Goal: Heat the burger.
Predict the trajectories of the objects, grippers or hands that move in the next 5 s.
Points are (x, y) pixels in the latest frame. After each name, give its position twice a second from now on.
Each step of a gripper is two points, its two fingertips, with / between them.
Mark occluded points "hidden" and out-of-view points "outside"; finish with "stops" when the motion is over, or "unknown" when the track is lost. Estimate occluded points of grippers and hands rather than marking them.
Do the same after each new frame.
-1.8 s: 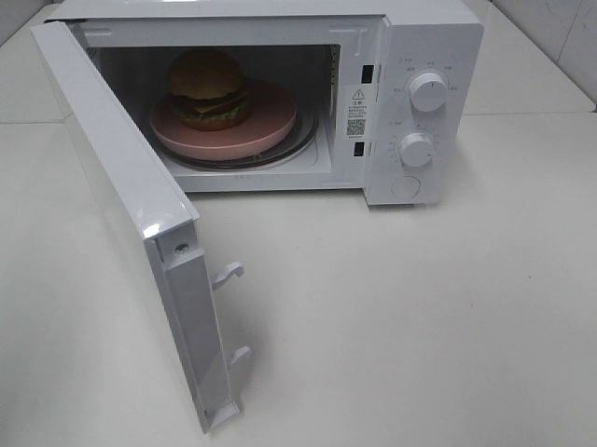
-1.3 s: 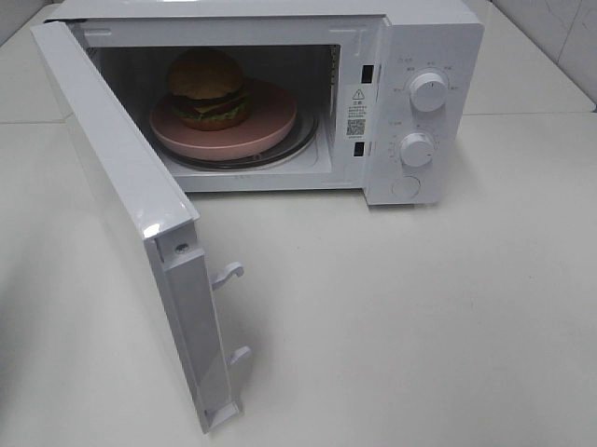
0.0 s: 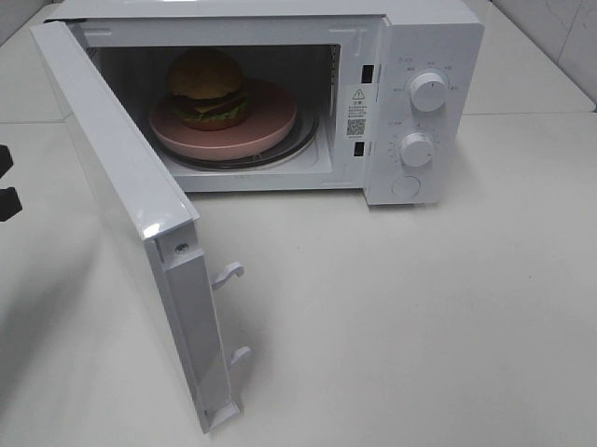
white microwave door: (132, 207) (148, 200) (173, 190) (212, 143) (220, 130) (222, 126) (222, 125) (222, 121) stops
left gripper: (7, 152)/(10, 160) (58, 152)/(61, 160) (98, 150)/(101, 158) (107, 142)/(110, 150) (125, 129)/(128, 137) (143, 122)/(146, 129) (163, 125)/(166, 132) (207, 120)/(210, 127) (252, 112)/(255, 118) (289, 99)/(292, 105) (310, 86)/(313, 93)

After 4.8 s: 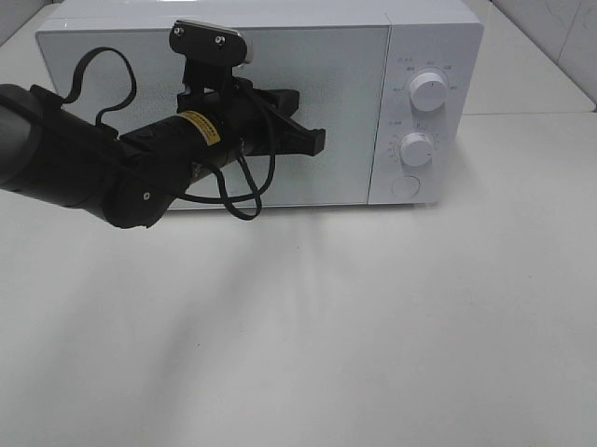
left gripper: (294, 95)/(298, 102) (333, 72)/(337, 79) (304, 106)/(310, 113) (207, 122)/(214, 130) (94, 134)/(102, 142) outside outside outside outside outside outside

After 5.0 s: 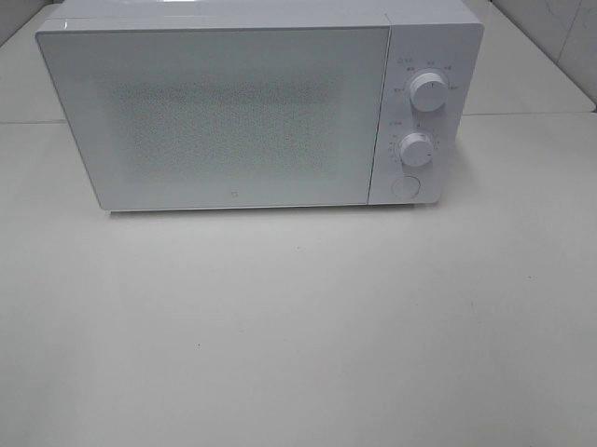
right gripper: outside outside outside outside outside (567, 83)/(595, 83) (460, 155)/(537, 149) (420, 151)/(490, 149) (396, 148)/(461, 147) (386, 145)/(449, 144) (385, 146)/(446, 145)

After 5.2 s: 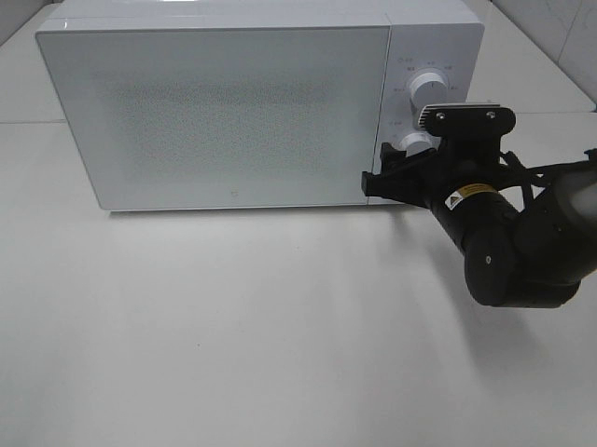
right gripper: (385, 148)/(447, 147) (392, 148)/(440, 147) (398, 147)/(434, 147) (407, 140)/(424, 158) (414, 134)/(416, 167) (416, 134)/(413, 168) (411, 129)/(406, 175) (411, 127)/(402, 187) (439, 127)/(433, 194) (468, 111)/(465, 151) (445, 201)/(448, 202)

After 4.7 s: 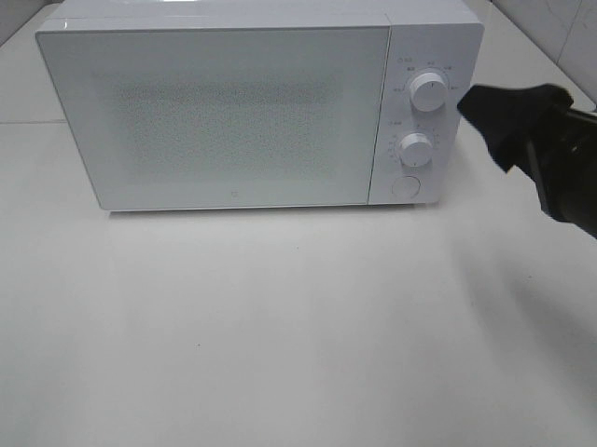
right gripper: (464, 101)/(462, 109) (432, 268)/(438, 264) outside outside outside outside outside outside outside outside outside

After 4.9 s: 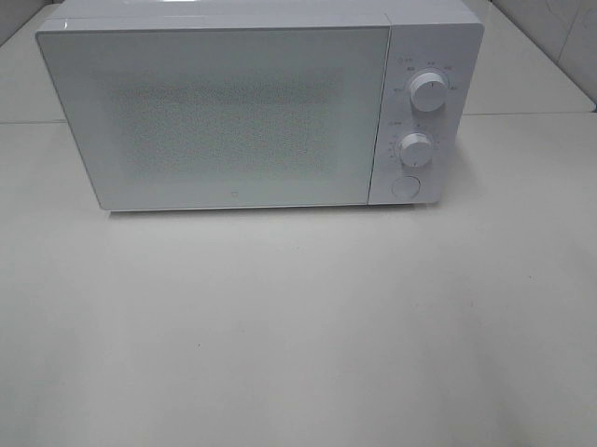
right gripper: outside outside outside (550, 189)/(557, 184) (535, 173)/(534, 180) (473, 183)/(472, 189) (443, 187)/(442, 193) (426, 188)/(425, 194) (404, 189)/(404, 195) stops

